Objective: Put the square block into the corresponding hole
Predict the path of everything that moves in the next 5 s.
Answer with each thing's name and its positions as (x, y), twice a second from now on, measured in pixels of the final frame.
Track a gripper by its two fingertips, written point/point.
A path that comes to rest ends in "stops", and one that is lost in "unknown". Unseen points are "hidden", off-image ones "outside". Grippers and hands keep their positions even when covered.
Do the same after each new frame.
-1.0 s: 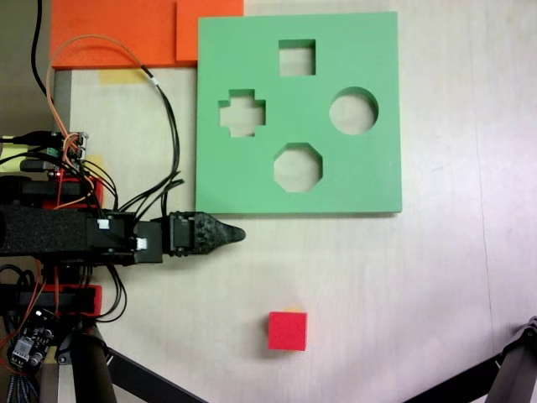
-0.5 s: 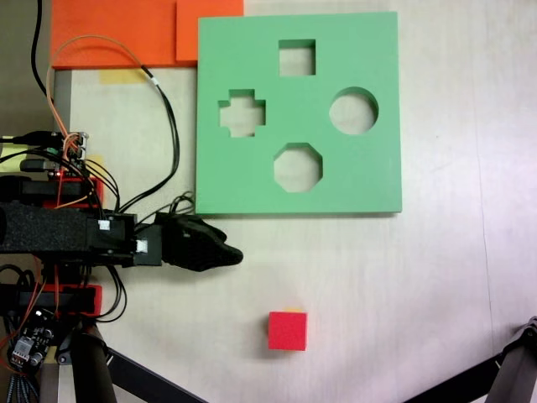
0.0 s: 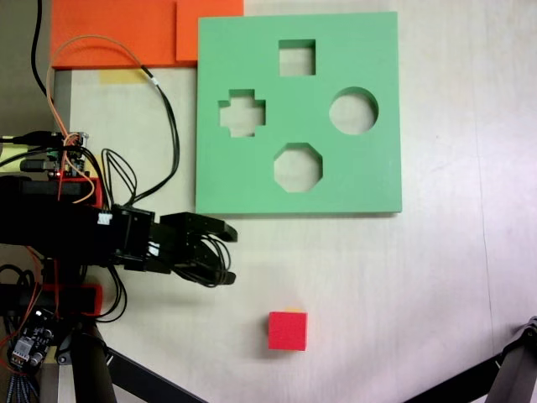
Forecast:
red square block: (288, 331) (288, 331) (288, 327) (289, 324) (288, 315) (282, 281) (281, 195) (294, 86) (295, 50) stops
gripper: (234, 277)/(235, 251) (255, 334)/(254, 277) (278, 360)/(277, 304) (284, 363)/(284, 309) (285, 346)/(285, 310) (268, 326)/(269, 294) (265, 200)/(265, 167) (285, 105)/(285, 73) (293, 73)/(292, 41) (292, 75)/(292, 44) (295, 80)/(294, 50)

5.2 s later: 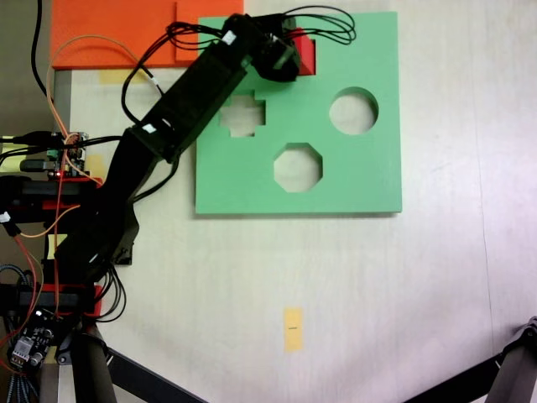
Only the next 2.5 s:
gripper: (299, 82)/(295, 52) (297, 100)/(290, 50) (315, 172)/(272, 136) (297, 245)/(271, 236) (246, 259)/(225, 256) (241, 259)/(221, 256)

